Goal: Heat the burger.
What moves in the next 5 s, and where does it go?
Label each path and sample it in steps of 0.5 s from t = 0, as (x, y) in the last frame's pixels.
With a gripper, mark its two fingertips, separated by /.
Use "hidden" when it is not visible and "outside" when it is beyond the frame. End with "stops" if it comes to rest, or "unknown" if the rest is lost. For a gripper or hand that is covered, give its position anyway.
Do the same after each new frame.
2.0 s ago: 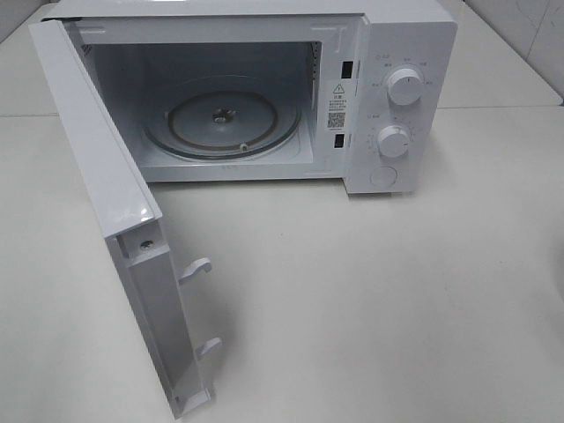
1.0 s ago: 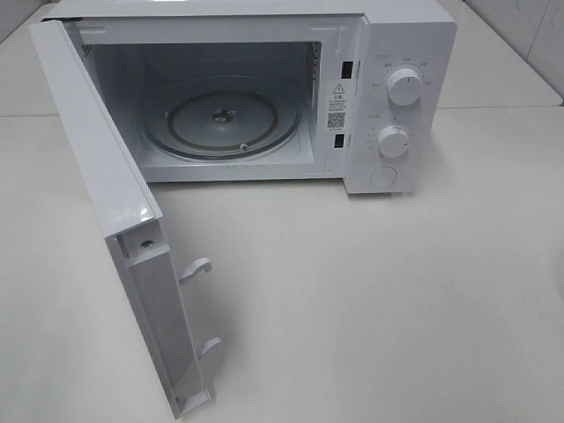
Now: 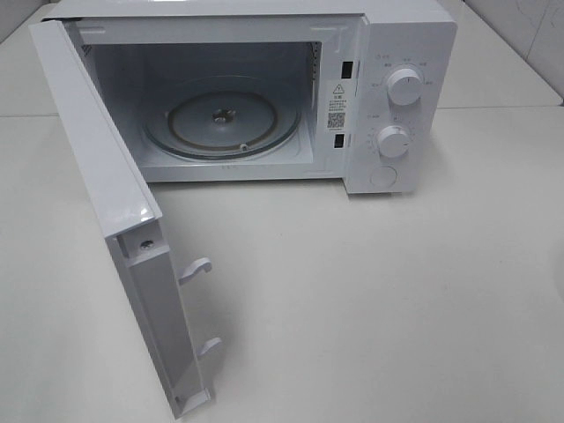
white microwave door: (122, 211) (122, 211) (122, 211) (122, 211) (122, 211) (122, 211) (122, 211) (141, 200) (191, 157) (208, 122) (209, 113)
black robot gripper: outside outside outside outside outside outside (41, 157)/(45, 188) (78, 160)/(82, 193) (120, 147)/(125, 183) (142, 118)/(160, 145) (183, 117)/(205, 145)

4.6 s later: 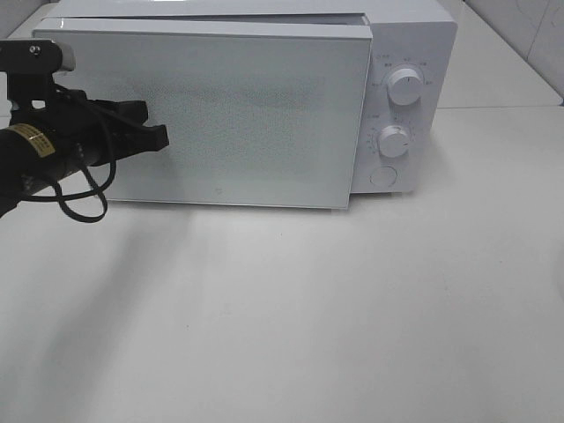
black robot gripper: (145, 111)/(167, 137) (192, 119)/(215, 147) (236, 122)/(260, 154) (263, 100)/(289, 136) (261, 72)/(292, 106) (216, 95)/(252, 143) (113, 122)/(135, 182) outside outside outside outside

